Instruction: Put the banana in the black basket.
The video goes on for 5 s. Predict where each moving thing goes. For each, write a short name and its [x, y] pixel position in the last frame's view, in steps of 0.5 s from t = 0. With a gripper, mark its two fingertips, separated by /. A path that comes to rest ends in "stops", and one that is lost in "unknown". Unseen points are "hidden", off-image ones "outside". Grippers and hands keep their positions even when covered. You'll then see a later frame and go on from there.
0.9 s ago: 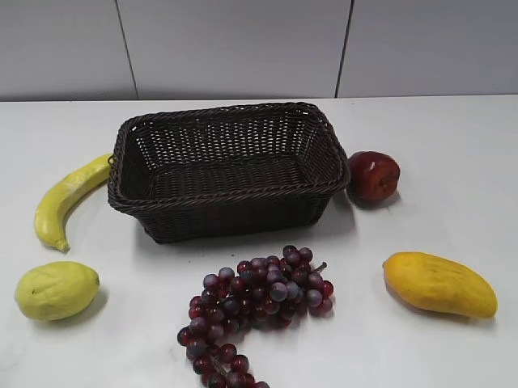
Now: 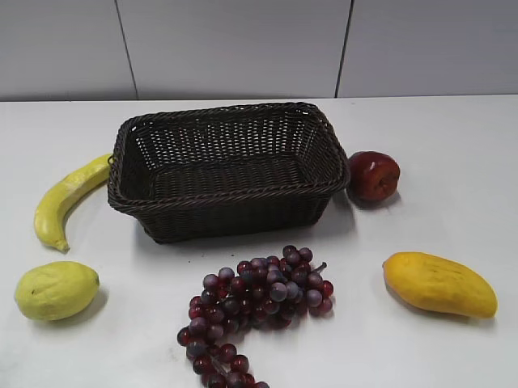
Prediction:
yellow banana: [66, 196] [66, 196] [66, 196] [66, 196] [65, 196] [64, 194] [63, 192] [107, 164] [161, 131] [213, 101] [224, 156]
black robot gripper: outside outside outside outside [76, 195]/[28, 192] [71, 202]/[35, 195] [66, 208]/[41, 199] [109, 184]/[85, 175] [160, 153]/[137, 146] [209, 124]/[186, 118] [209, 136]/[185, 128]

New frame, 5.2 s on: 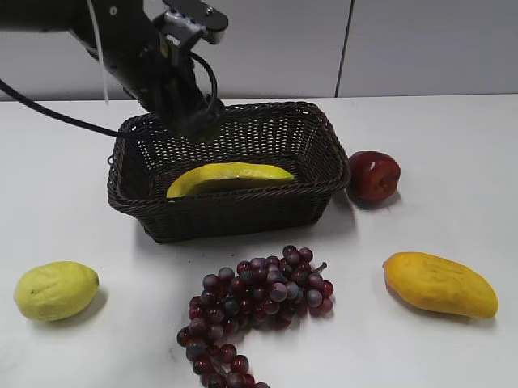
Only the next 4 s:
black robot gripper: [210, 141]/[185, 132] [93, 95]/[65, 79] outside outside outside outside outside outside outside

